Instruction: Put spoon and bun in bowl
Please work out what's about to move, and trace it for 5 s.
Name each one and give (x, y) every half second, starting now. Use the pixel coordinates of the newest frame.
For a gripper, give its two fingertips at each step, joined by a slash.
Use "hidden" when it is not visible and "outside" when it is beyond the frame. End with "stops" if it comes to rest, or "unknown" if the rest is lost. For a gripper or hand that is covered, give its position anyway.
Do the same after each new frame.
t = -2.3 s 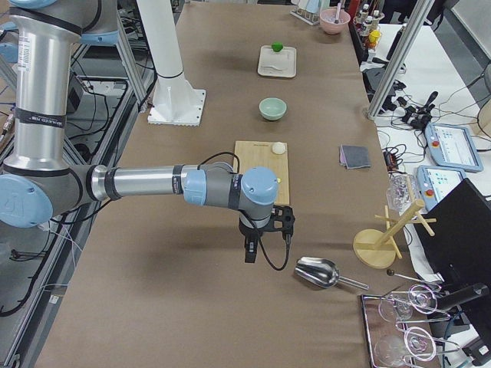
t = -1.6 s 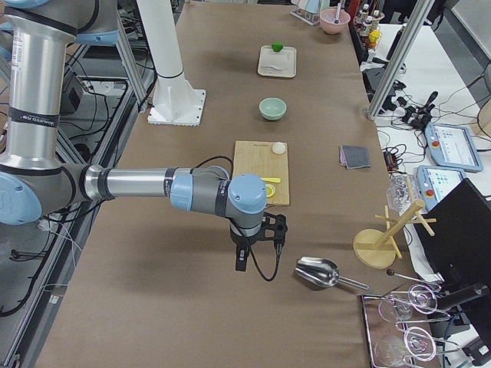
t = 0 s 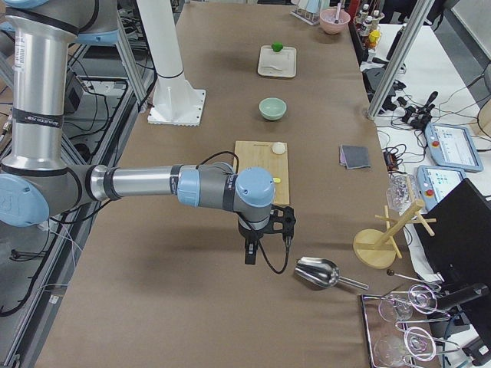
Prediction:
robot's left gripper: outside outside outside outside outside outside outside/(286, 4) (286, 25)/(283, 30) (278, 50)/(276, 56) (275, 56)/(273, 64) (272, 62)/(270, 69)
robot's right gripper: (253, 230)/(251, 258) (253, 229)/(251, 257) (252, 229)/(250, 257) (252, 229)/(250, 257) (253, 225)/(252, 253) (258, 212)/(258, 240) (265, 199)/(267, 227) (267, 196)/(269, 223) (266, 198)/(269, 226) (269, 195)/(270, 222) (270, 190)/(270, 215)

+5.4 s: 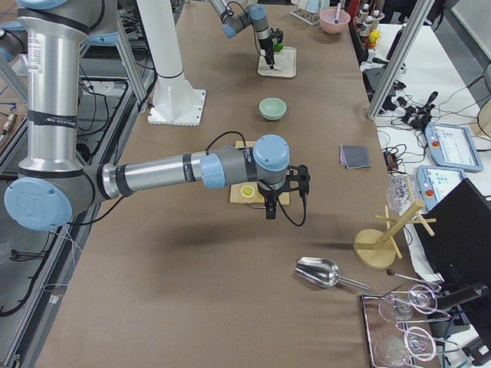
white bun: hidden hidden hidden hidden (278, 148) (278, 148) (278, 148) (278, 148) (278, 148) (279, 145) (282, 132)
white spoon: (273, 67) (274, 67) (275, 66) (276, 67) (276, 75) (270, 83) (264, 90) (258, 97) (257, 98) (257, 100) (260, 103)
robot's left gripper: (271, 64)/(270, 69) (270, 66)/(270, 68) (269, 65)/(269, 66) (274, 66)/(274, 67) (273, 75)/(273, 76) (266, 86)/(265, 87) (263, 91)/(263, 92) (259, 98)/(258, 99) (258, 99)/(258, 101) (258, 99)/(258, 101) (261, 91)/(260, 98)
robot's right gripper: (270, 187)/(270, 213) (270, 183)/(271, 209) (276, 174)/(276, 198) (282, 155)/(283, 176) (279, 136)/(278, 154) (278, 134)/(278, 150) (281, 137)/(280, 151) (282, 142)/(280, 153) (281, 143)/(280, 151) (281, 144)/(280, 147) (285, 135)/(285, 136)

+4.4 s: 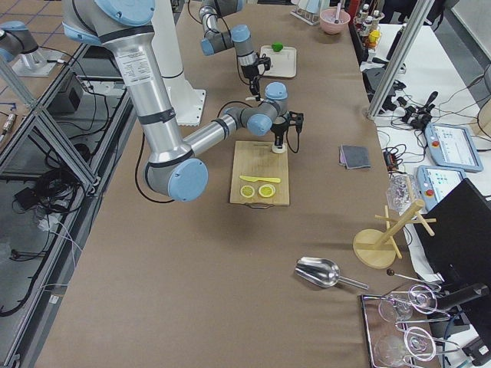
white bun: (278, 148) (281, 134) (284, 121) (285, 110) (279, 110) stops
white spoon: (256, 99) (259, 102) (263, 105) stops
robot's left gripper: (258, 99)/(258, 101) (259, 94)/(258, 100) (276, 76)/(274, 83) (291, 44)/(288, 52) (301, 18)/(298, 26) (305, 4)/(301, 13) outside outside outside stops
robot's right gripper: (281, 144)/(280, 148) (284, 139)/(284, 140) (288, 117)/(288, 118) (286, 106)/(286, 107) (280, 98)/(279, 99) (281, 88)/(280, 99) (283, 100)/(286, 114) (291, 152)/(297, 169) (285, 201)/(291, 225) (278, 215)/(281, 241) (273, 221)/(276, 247)

